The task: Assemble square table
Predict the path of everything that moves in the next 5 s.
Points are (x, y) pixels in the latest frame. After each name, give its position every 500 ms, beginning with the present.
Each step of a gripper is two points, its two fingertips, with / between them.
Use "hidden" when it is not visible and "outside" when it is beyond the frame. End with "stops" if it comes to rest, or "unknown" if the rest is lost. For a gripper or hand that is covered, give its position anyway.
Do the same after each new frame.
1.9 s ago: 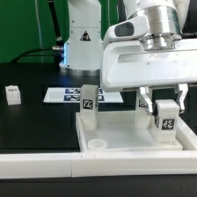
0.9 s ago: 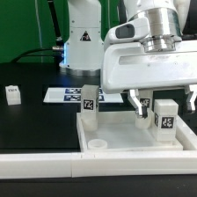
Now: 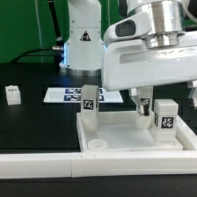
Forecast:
white table leg with tags: (165, 122) (165, 122) (165, 122) (164, 122) (165, 122) (174, 123) (179, 124) (179, 124) (181, 124) (181, 125) (178, 124)
white square tabletop: (128, 133) (128, 133) (128, 133) (129, 133) (131, 133) (138, 133) (142, 134) stops
white table leg with tags: (90, 107) (90, 107) (90, 107) (90, 107) (93, 107) (100, 107) (104, 107) stops
white table leg with tags: (144, 106) (144, 106) (144, 106) (145, 106) (147, 106) (154, 107) (159, 107) stops
gripper: (147, 114)/(186, 110) (155, 114)/(193, 106) (144, 116)/(184, 110) (152, 114)/(176, 112) (157, 113)/(175, 114) (168, 113)/(179, 117) (169, 110)/(184, 120) (160, 113)/(195, 119) (165, 116)/outside (170, 115)/(195, 116) (174, 115)/(192, 117)

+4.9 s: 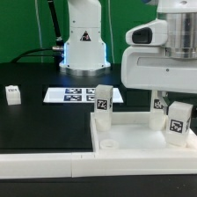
white table leg with tags: (179, 124) (174, 125) (177, 126) stops
gripper: (174, 115)/(192, 117) (178, 116)/(191, 121) (177, 115)/(195, 123) (164, 114)/outside (162, 120)/outside (167, 122)/outside (171, 120)/(190, 120) (173, 119)/(187, 123) (176, 118)/(185, 124) (176, 120)/(181, 125) (165, 119)/outside

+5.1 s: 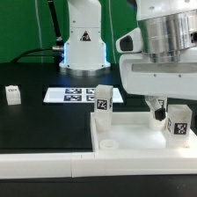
white table leg with tags: (104, 107) (104, 107) (104, 107) (103, 107) (104, 107) (104, 106) (104, 103) (102, 107) stops
gripper: (163, 120)/outside (160, 123)/outside (171, 123)/(190, 122) (169, 122)/(186, 124) (175, 120)/(184, 125) (177, 119)/(182, 126) (178, 119)/(178, 126) (178, 116)/(177, 130) (171, 94)/(174, 105) (171, 98)/(175, 109) (143, 84)/(153, 90)

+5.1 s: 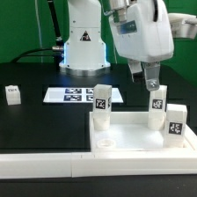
gripper: (140, 83)/(152, 89) (133, 87)/(159, 89) (74, 81)/(106, 78) (64, 80)/(100, 76) (9, 85)/(42, 82) (5, 85)/(38, 82) outside/(18, 91) (7, 98)/(36, 95) (8, 98)/(36, 93) (4, 93)/(31, 86) outside/(23, 88)

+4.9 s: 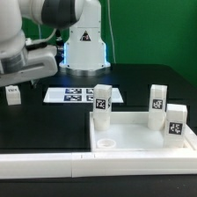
white table leg with tags: (13, 95) (13, 95) (13, 95) (13, 95) (14, 94) (14, 94) (19, 84) (23, 72) (32, 58) (52, 59) (46, 61)
gripper: outside/(26, 88) outside/(23, 89) (4, 98)/(30, 92) outside/(25, 93) (7, 98)/(18, 95) (7, 98)/(18, 95) (12, 85)/(25, 82) (17, 76)/(30, 73) (19, 59)/(34, 57) (36, 59)/(52, 58) (37, 54)/(55, 56)

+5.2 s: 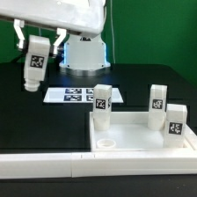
white table leg with tags: (36, 63) (62, 70) (87, 77) (100, 92) (103, 106) (105, 114) (106, 121) (106, 122) stops
white square tabletop: (141, 133) (141, 133) (141, 133) (141, 133) (140, 133) (139, 133) (138, 133) stops
white table leg with tags: (102, 107) (102, 107) (102, 107) (102, 107) (102, 107) (101, 107) (99, 107) stops
white table leg with tags: (157, 107) (157, 107) (157, 107) (157, 107) (157, 107) (155, 107) (154, 107) stops
gripper: (25, 52)/(43, 55) (88, 69)/(108, 70) (89, 64)/(110, 65) (95, 83)/(114, 83) (95, 99)/(114, 99) (100, 107)/(118, 107) (99, 114)/(117, 115) (96, 115)/(115, 116) (85, 115)/(125, 116) (85, 116)/(126, 117) (91, 114)/(132, 110)

